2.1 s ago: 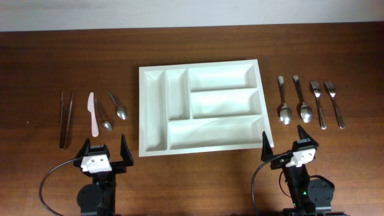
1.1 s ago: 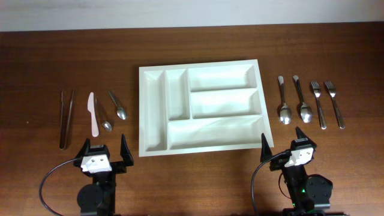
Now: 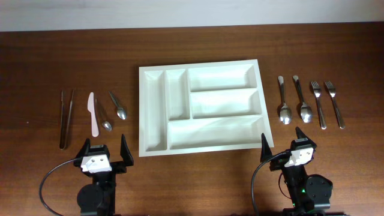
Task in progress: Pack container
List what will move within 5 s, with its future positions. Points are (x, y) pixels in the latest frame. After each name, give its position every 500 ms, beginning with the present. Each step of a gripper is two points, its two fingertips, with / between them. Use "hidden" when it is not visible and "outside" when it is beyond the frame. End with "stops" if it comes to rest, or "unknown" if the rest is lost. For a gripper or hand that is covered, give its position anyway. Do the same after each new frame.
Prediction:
large metal spoon: (284, 103) (284, 103) (284, 103) (284, 103) (284, 103) (284, 103) (284, 103) (284, 103) (284, 103) (285, 103) (286, 95)
robot's right gripper: (263, 135)/(295, 128) (263, 135)/(295, 128) (264, 134)/(295, 129) (290, 87)/(328, 88) (289, 74)/(322, 73) (284, 83)/(307, 82) (280, 91)/(297, 90) (276, 102)/(290, 101) (275, 105)/(286, 104) (291, 106)/(292, 106) (286, 95)/(286, 95)

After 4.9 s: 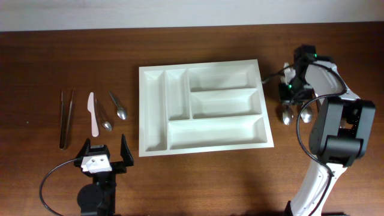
large metal spoon: (286, 103) (287, 65) (239, 73) (229, 87) (227, 101) (224, 109) stops
large metal spoon: (303, 102) (303, 102) (303, 102) hidden hidden hidden hidden (303, 102) (303, 102) (302, 99) (296, 79)
robot's right gripper: (285, 103)/(286, 103) (285, 65)/(285, 65) (239, 76)/(239, 76) (230, 90)/(230, 89) (229, 101)/(229, 101) (231, 94)/(242, 74) (279, 82)/(301, 74) (294, 95)/(312, 91) (292, 107)/(307, 105) (300, 105)/(300, 105) (299, 73)/(300, 73)

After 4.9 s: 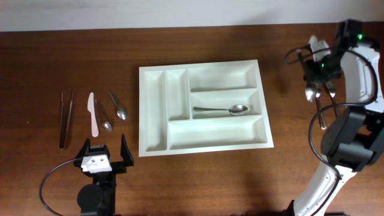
large metal spoon: (306, 78) (257, 85) (227, 98) (226, 106) stops
metal fork: (319, 103) (319, 103) (319, 103) (319, 103) (319, 103) (319, 103) (319, 103) (318, 104) (315, 104) (286, 83) (251, 57)
robot's right gripper: (304, 76)/(305, 76) (240, 77)/(240, 76) (229, 103)/(229, 103) (227, 116)/(229, 94) (259, 72)/(281, 59) (309, 74)/(331, 72) (307, 98)/(326, 97) (307, 102)/(321, 102) (314, 101)/(314, 101) (315, 76)/(315, 76) (252, 55)/(252, 55)

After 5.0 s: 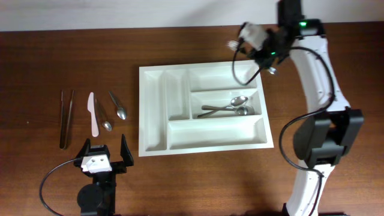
metal fork: (251, 57) (229, 65) (223, 82) (222, 88) stops
metal fork: hidden (335, 103) (335, 103) (335, 103) (335, 103) (333, 103) (330, 103) (329, 87) (268, 64) (229, 68) (222, 77)
robot's right gripper: (252, 55)/(252, 55) (227, 67)/(227, 67) (221, 81)/(222, 68) (250, 66)/(269, 51) (330, 77)/(352, 74) (333, 91)/(349, 91) (328, 99)/(331, 99) (329, 91)/(329, 91) (268, 52)/(268, 52) (220, 71)/(220, 71) (220, 84)/(219, 77)

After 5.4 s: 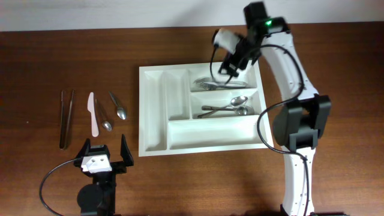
robot's left gripper: (89, 139)/(122, 135) (89, 139)/(122, 135) (89, 139)/(122, 135) (90, 138)/(124, 137) (78, 108)/(116, 110) (109, 108)/(138, 109) (87, 127)/(114, 115) (92, 118)/(112, 108) (97, 122)/(113, 112) (104, 118)/(108, 115) (102, 104)/(102, 104)
robot's right gripper: (220, 73)/(228, 51) (276, 37)/(303, 32) stops

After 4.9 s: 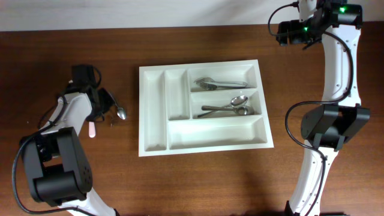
small metal teaspoon: (118, 107) (118, 107) (118, 107) (120, 105) (122, 103) (125, 101) (125, 73) (168, 78) (174, 87) (174, 96) (174, 99)
robot's left gripper: (103, 109)/(103, 109) (90, 93)/(98, 88) (104, 97)/(121, 87) (116, 102)/(126, 96) (122, 98)/(122, 98) (123, 96)/(124, 96) (126, 63)/(128, 62) (169, 68)/(171, 68) (174, 83)/(175, 83) (168, 85)/(183, 85) (144, 87)/(163, 86)

